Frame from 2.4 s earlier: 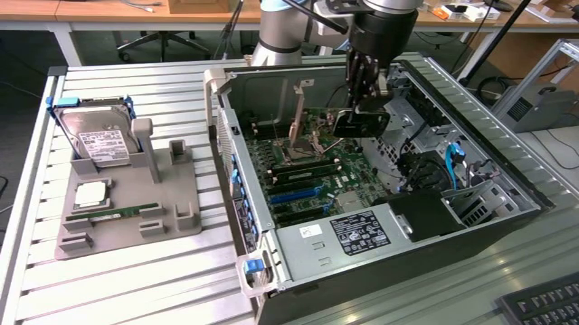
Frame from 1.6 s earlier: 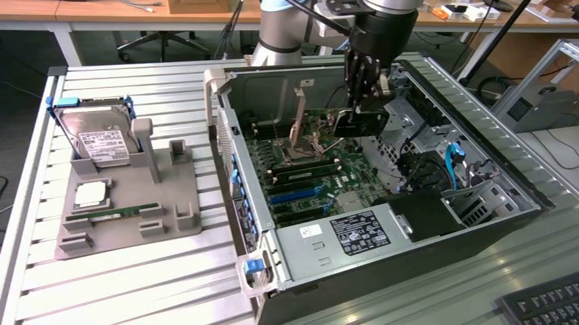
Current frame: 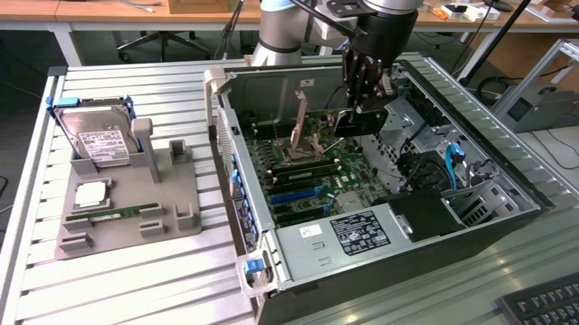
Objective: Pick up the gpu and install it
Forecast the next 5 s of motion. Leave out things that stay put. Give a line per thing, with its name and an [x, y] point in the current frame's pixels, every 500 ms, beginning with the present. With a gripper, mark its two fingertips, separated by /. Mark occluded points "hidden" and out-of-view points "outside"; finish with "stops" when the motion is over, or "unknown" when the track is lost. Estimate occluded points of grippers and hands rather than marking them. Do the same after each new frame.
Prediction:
graphics card: [340, 124] [340, 124] [340, 124] [340, 124] [341, 126] [341, 128] [341, 130] [340, 133] [340, 135] stops
gripper: [351, 110]/[355, 117] [351, 110]/[355, 117] [351, 110]/[355, 117] [351, 110]/[355, 117] [352, 111]/[356, 118] [353, 114]/[357, 121] [353, 116]/[358, 123] [351, 119]/[356, 126] [350, 121]/[355, 128] stops

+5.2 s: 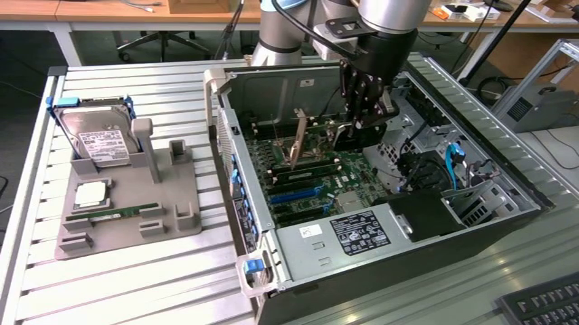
graphics card: [338, 138] [338, 139] [338, 140] [338, 141] [338, 142] [337, 144] [336, 145] [336, 146] stops
gripper: [350, 125]/[354, 132] [350, 126]/[354, 133] [350, 127]/[354, 134] [349, 128]/[354, 135] [349, 129]/[354, 137] [349, 130]/[353, 138] [348, 131]/[353, 139] [348, 132]/[352, 140] stops

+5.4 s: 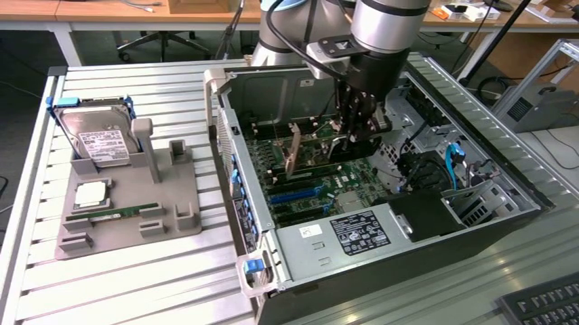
graphics card: [333, 150] [332, 150] [331, 151] [330, 152] [329, 152] [328, 153] [327, 155] [326, 155] stops
gripper: [345, 137]/[349, 144] [343, 138]/[348, 145] [342, 138]/[347, 146] [341, 139]/[345, 146] [340, 140]/[344, 147] [339, 141]/[343, 148] [338, 141]/[342, 149] [337, 142]/[341, 150] stops

